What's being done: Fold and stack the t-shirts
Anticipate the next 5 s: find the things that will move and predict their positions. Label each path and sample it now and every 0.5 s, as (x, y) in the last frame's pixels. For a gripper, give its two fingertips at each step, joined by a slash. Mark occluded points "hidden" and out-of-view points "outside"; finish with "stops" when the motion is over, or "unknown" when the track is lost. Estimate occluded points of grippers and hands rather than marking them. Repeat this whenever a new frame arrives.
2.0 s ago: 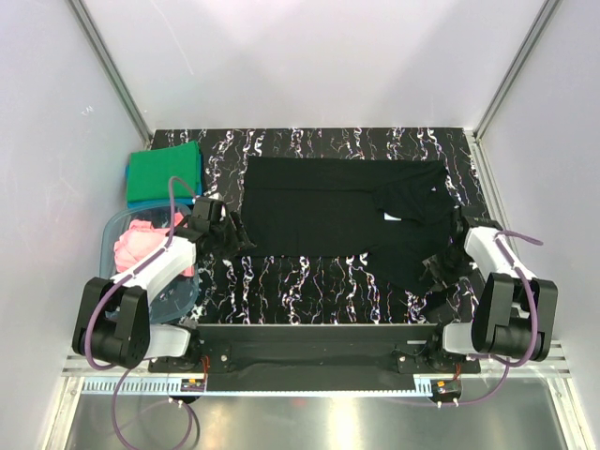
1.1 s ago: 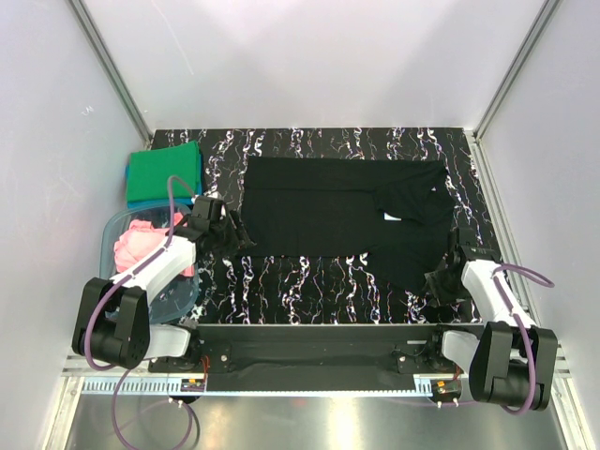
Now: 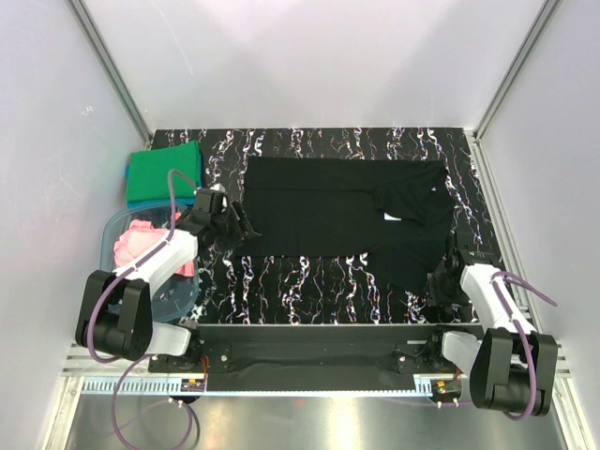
black t-shirt: (354, 214) (354, 214) (354, 214) (354, 212) (353, 212) (353, 212) (352, 208) (350, 203) (348, 198) (347, 195) (344, 193)
left gripper: (244, 242)/(261, 234) (244, 239)/(261, 231) (244, 236)/(261, 228) (236, 249)/(249, 241) (232, 257)/(245, 244) (229, 262)/(244, 244) (231, 248)/(244, 231) (235, 227)/(244, 215) (239, 208)/(246, 199) (241, 196)/(249, 187) (241, 186)/(250, 177)
right gripper: (429, 295)/(441, 306) (428, 293)/(440, 302) (427, 290)/(439, 299) (428, 273)/(438, 283) (428, 264)/(437, 276) (427, 258)/(436, 273) (430, 243)/(439, 257) (433, 226)/(442, 238) (436, 206)/(445, 217) (430, 185)/(440, 195) (425, 174)/(436, 185)

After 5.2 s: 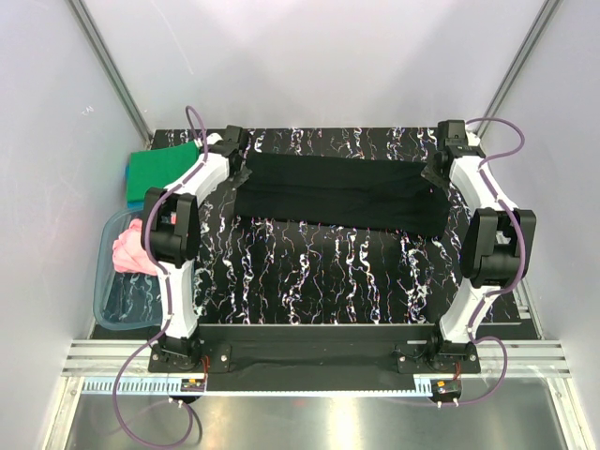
left gripper: (241, 183)/(250, 173) (240, 180)/(249, 171) (239, 175)/(249, 166) (240, 177)/(253, 167) (242, 179)/(257, 169) (239, 187)/(256, 176) (239, 188)/(256, 176) (239, 188)/(256, 176) (236, 186)/(252, 176) (239, 206)/(257, 196) (241, 216)/(260, 206)
right gripper: (423, 173)/(435, 184) (426, 165)/(437, 174) (427, 164)/(438, 173) (423, 164)/(436, 173) (420, 164)/(435, 173) (421, 158)/(435, 167) (418, 157)/(431, 164) (413, 156)/(425, 161) (430, 163)/(442, 173) (450, 199)/(460, 210) (449, 218)/(458, 227)

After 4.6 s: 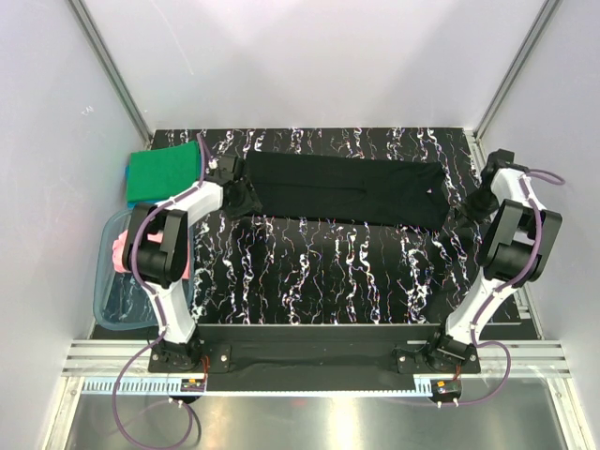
left gripper: (241, 217)/(260, 206) (241, 216)/(260, 205) (242, 213)/(256, 203) (243, 212)/(255, 202) (241, 210)/(254, 201) (251, 198)/(268, 190) (304, 179)/(317, 175) (338, 183)/(349, 180) (349, 184)/(359, 181) (354, 183)/(364, 180) (355, 186)/(364, 182)
right gripper: (456, 215)/(464, 225) (447, 219)/(456, 228) (447, 218)/(455, 227) (450, 216)/(458, 224) (450, 214)/(458, 222) (424, 184)/(433, 192) (411, 174)/(419, 182) (405, 179)/(414, 184) (400, 179)/(408, 182) stops

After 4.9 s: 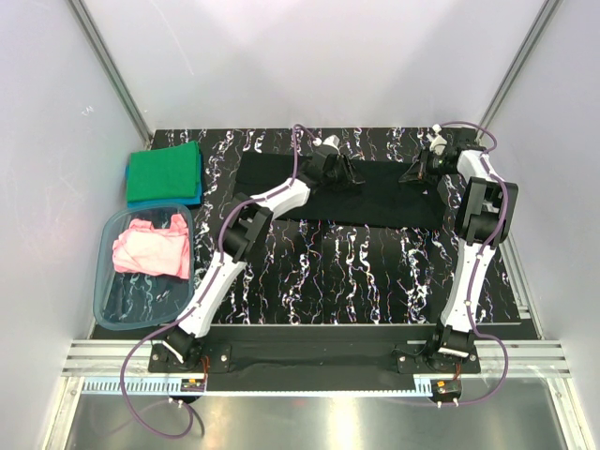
left gripper: (354, 186)/(364, 182) (356, 186)/(364, 182) (352, 186)/(360, 183) (346, 181)/(353, 178) (339, 174)/(346, 172) (292, 183)/(302, 179) (252, 212)/(264, 206) (243, 214)/(254, 206) (241, 211)/(252, 203) (244, 205)/(255, 197) (241, 210)/(252, 202)
right gripper: (399, 180)/(406, 182) (399, 181)/(406, 183) (402, 173)/(410, 174) (409, 166)/(416, 171) (416, 161)/(423, 168) (410, 180)/(420, 186) (398, 210)/(412, 213) (398, 209)/(412, 213) (398, 209)/(412, 213) (398, 208)/(413, 212) (404, 204)/(416, 208)

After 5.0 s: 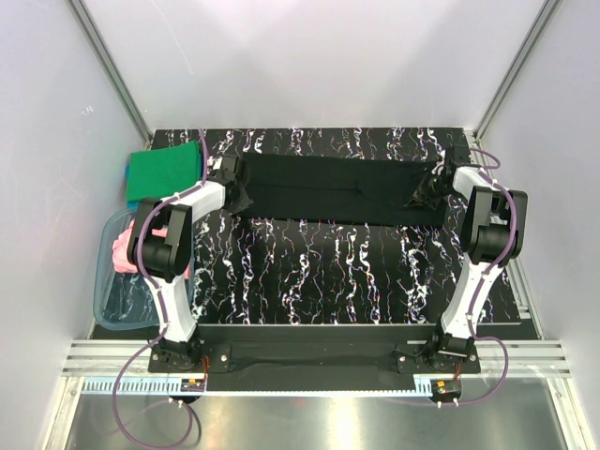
black t-shirt: (339, 189) (339, 189) (339, 189) (339, 188) (339, 188) (340, 190) (341, 190) (340, 198) (339, 213) (333, 223) (333, 223)
left gripper: (241, 210)/(252, 202) (240, 211)/(250, 204) (239, 210)/(249, 204) (239, 208)/(250, 202) (241, 228)/(253, 222) (245, 240)/(257, 235) (249, 236)/(261, 230) (255, 255)/(268, 250) (276, 273)/(288, 270) (281, 249)/(293, 245) (250, 238)/(263, 232)
right gripper: (404, 204)/(416, 208) (406, 204)/(418, 208) (408, 204)/(419, 207) (410, 197)/(421, 200) (417, 182)/(427, 187) (417, 167)/(426, 174) (410, 189)/(422, 197) (409, 198)/(422, 206) (413, 204)/(425, 210) (413, 203)/(424, 209) (410, 192)/(421, 199)

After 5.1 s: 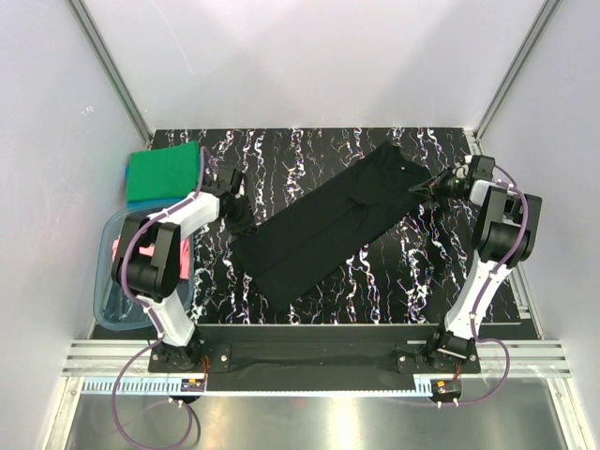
black t-shirt: (333, 223) (333, 223) (334, 224) (335, 224) (336, 223) (336, 222) (336, 222) (336, 222) (340, 222) (351, 221) (354, 220)
left gripper: (242, 235)/(255, 229) (242, 241)/(255, 234) (243, 235)/(256, 229) (244, 235)/(256, 229) (244, 238)/(256, 232) (242, 239)/(254, 232) (240, 231)/(253, 225) (246, 225)/(258, 221) (263, 251)/(275, 247) (288, 276)/(299, 273) (293, 247)/(306, 245)
right gripper: (410, 189)/(420, 196) (411, 186)/(420, 191) (403, 169)/(412, 174) (397, 158)/(406, 165) (392, 151)/(402, 160) (392, 149)/(402, 158) (393, 148)/(403, 157) (397, 160)/(407, 169) (404, 178)/(414, 186) (406, 164)/(415, 172) (409, 164)/(420, 174)

